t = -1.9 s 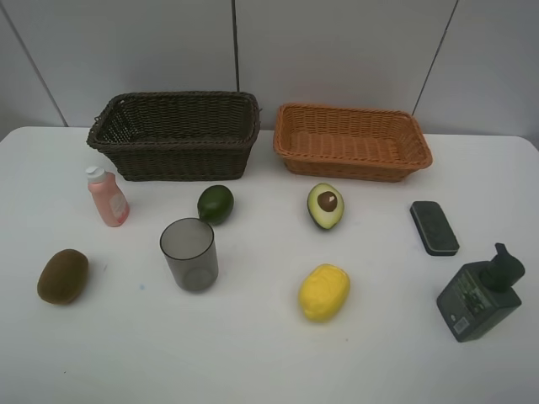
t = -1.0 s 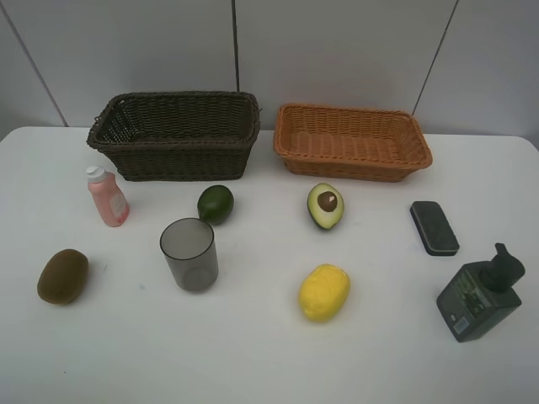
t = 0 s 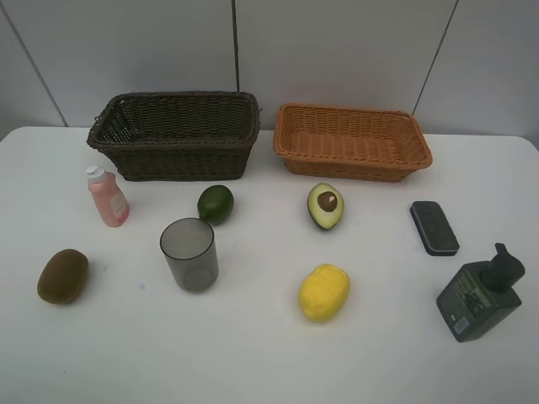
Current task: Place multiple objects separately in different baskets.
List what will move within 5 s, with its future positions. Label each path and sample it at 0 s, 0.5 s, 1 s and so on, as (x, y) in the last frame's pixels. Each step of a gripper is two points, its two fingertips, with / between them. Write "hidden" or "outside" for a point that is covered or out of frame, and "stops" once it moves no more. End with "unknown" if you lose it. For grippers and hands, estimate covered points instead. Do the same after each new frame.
pink bottle with white cap: (108, 197) (108, 197) (108, 197) (108, 197) (101, 198) (109, 111) (136, 95) (167, 122) (183, 136) stops
left gripper: outside outside (35, 167)/(93, 169) (72, 189)/(123, 194) (78, 195)/(108, 197) (91, 110)/(115, 110) (93, 81)/(127, 77) (91, 89)/(138, 82) (61, 144)/(111, 137) (2, 248)/(45, 246) (2, 266)/(72, 263)

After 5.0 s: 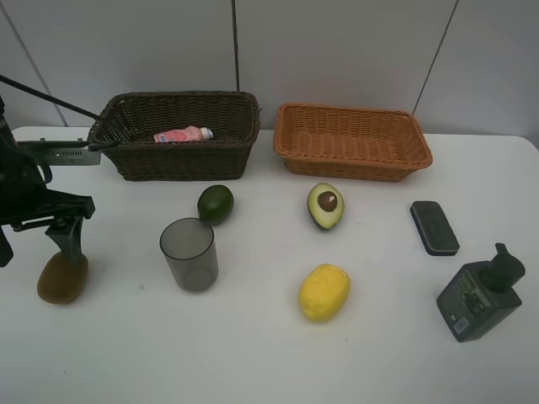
brown kiwi: (63, 276) (63, 274) (71, 223) (83, 171) (219, 114) (299, 98) (315, 116) (311, 132) stops
left gripper: (3, 267)/(74, 264) (31, 287)/(94, 285) (47, 241)/(99, 238) (67, 195)/(109, 191) (208, 132)/(244, 125) (291, 111)/(320, 107) (303, 111)/(339, 112) (293, 114)/(338, 118) (269, 117)/(314, 126) (247, 103)/(301, 112) (201, 159)/(256, 174)

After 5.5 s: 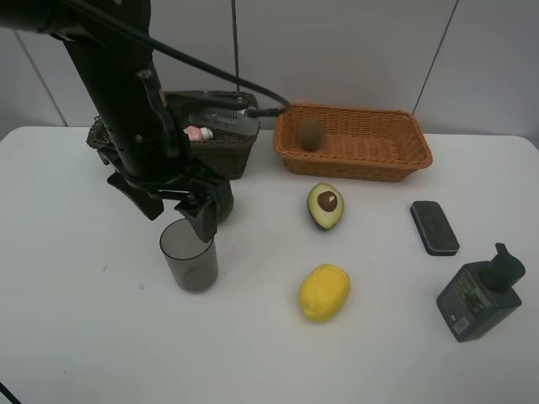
translucent gray cup: (190, 254) (190, 254) (190, 254) (191, 242) (200, 181) (208, 119) (217, 99) (214, 122) (197, 135) hidden hidden
left gripper: (153, 220)/(207, 242) (158, 233)/(208, 256) (162, 246)/(209, 270) (165, 243)/(212, 263) (176, 183)/(219, 195) (186, 123)/(226, 127) (197, 101)/(238, 104) (194, 119)/(238, 121) (165, 104)/(216, 100) (167, 169)/(219, 175) (179, 190)/(226, 203)

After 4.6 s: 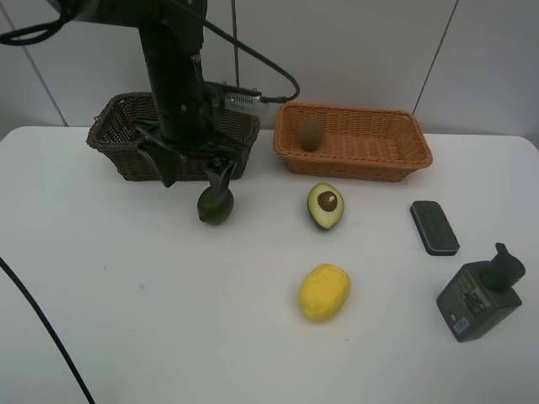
dark green lime: (216, 205) (217, 203) (250, 160) (283, 117) (310, 95) (315, 132) (319, 141) stops
left gripper: (168, 187)/(220, 196) (187, 195)/(233, 209) (226, 157)/(269, 164) (264, 118)/(304, 119) (294, 95)/(331, 92) (294, 110)/(334, 111) (271, 102)/(317, 108) (173, 100)/(220, 113) outside outside outside

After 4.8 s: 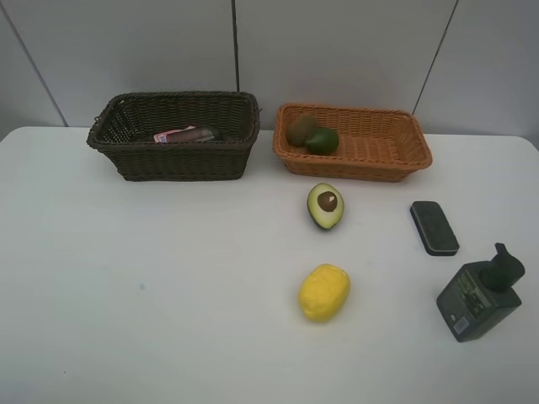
black and blue board eraser: (435, 228) (435, 228) (435, 228) (435, 228) (435, 228) (435, 228) (435, 228) (435, 228) (435, 228) (435, 230) (440, 213)
right gripper: outside outside outside outside outside outside outside (412, 233)/(463, 236) (409, 230)/(454, 229) (414, 232)/(450, 231) (427, 215)/(455, 214)

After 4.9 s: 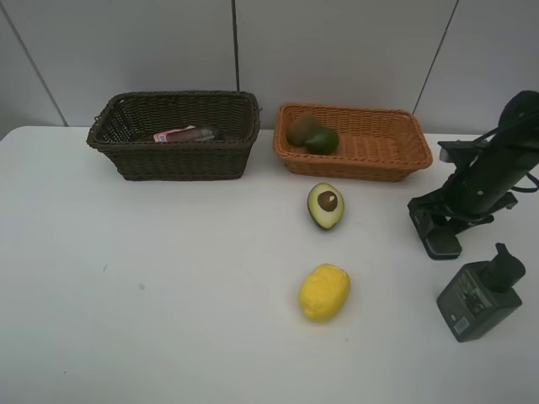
black and blue board eraser: (435, 232) (456, 151) (400, 125) (339, 125) (277, 124) (216, 123) (230, 130) (234, 132) stops
right gripper: (422, 236)/(450, 233) (442, 152)/(472, 153) (387, 125)/(414, 126) (325, 125)/(352, 125) (264, 125)/(290, 123) (202, 125)/(228, 121) (206, 118)/(253, 111) (251, 159)/(303, 144) (297, 209)/(347, 191) (304, 213)/(351, 200) (300, 215)/(345, 205)

